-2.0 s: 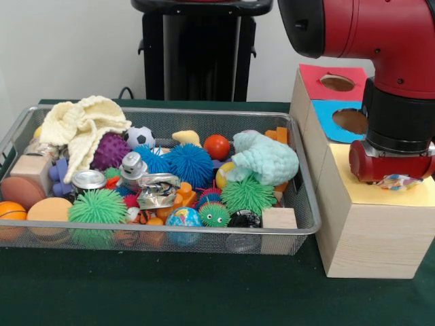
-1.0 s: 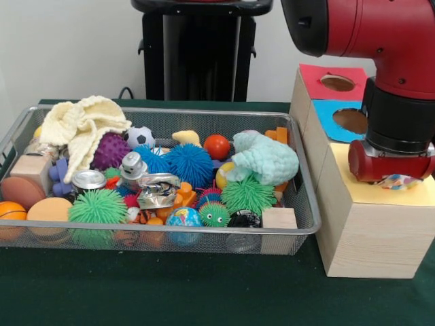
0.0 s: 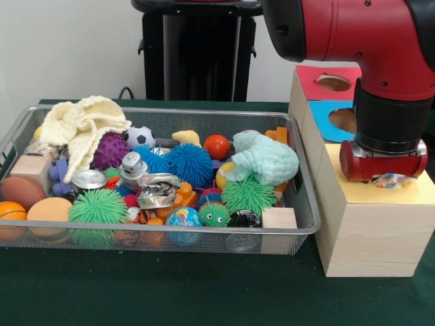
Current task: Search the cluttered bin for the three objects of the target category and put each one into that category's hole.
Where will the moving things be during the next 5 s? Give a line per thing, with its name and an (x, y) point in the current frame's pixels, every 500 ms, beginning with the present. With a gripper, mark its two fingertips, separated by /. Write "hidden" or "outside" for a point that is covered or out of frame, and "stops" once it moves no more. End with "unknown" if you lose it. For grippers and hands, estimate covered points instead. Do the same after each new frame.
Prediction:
multicolored patterned cloth: (386, 175) (387, 171) (388, 166) (389, 163) (387, 167) stops
gripper: (374, 217)/(366, 218) (377, 205)/(362, 206) (380, 190)/(362, 191) (390, 155)/(367, 157) (407, 98)/(376, 100) (416, 71)/(384, 73) (414, 72)/(382, 74) (408, 74)/(376, 76) (351, 89)/(320, 89) (321, 97)/(290, 96) (305, 100)/(273, 98)

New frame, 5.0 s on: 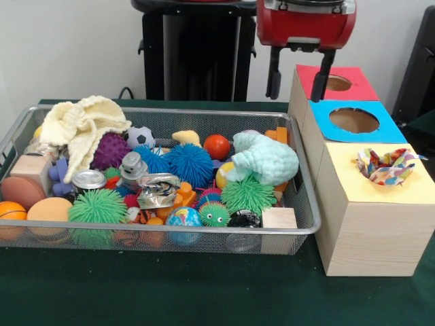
gripper: (304, 100)/(272, 98) (281, 117)/(250, 115) (273, 140)/(243, 139) (275, 157)/(246, 157) (277, 165)/(249, 166) (262, 163)/(235, 164) (258, 171)/(231, 171) (263, 180)/(237, 180) (265, 176)/(240, 177) (268, 175)/(243, 175) (294, 154)/(269, 156)

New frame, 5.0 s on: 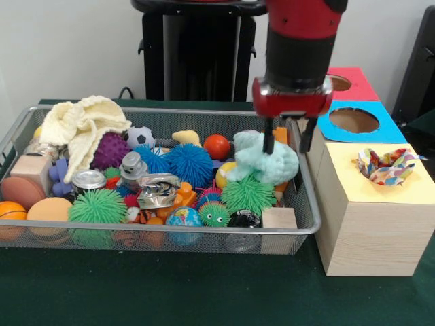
gripper: (294, 155)/(268, 156) (336, 98)/(307, 100) (349, 95)/(321, 98) (339, 130)/(312, 132) (348, 139)/(322, 142) (360, 138)/(334, 141) (369, 137)/(342, 140) (378, 134)/(350, 136) (369, 132)/(368, 132) (375, 129)/(375, 129) (389, 130)/(389, 130)

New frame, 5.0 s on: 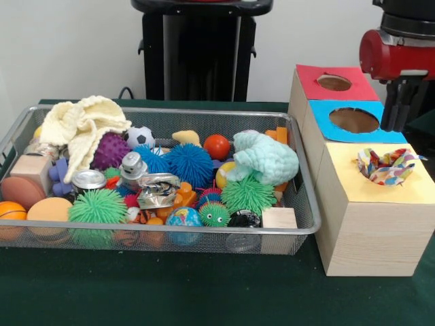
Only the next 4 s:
gripper: (386, 129)/(386, 129) (384, 150)/(384, 150) (366, 181)/(366, 181) (368, 182)/(368, 182) (369, 182)/(369, 182) (369, 183)/(369, 183) (370, 182)/(370, 182) (373, 181)/(373, 181) (380, 181)/(380, 181)

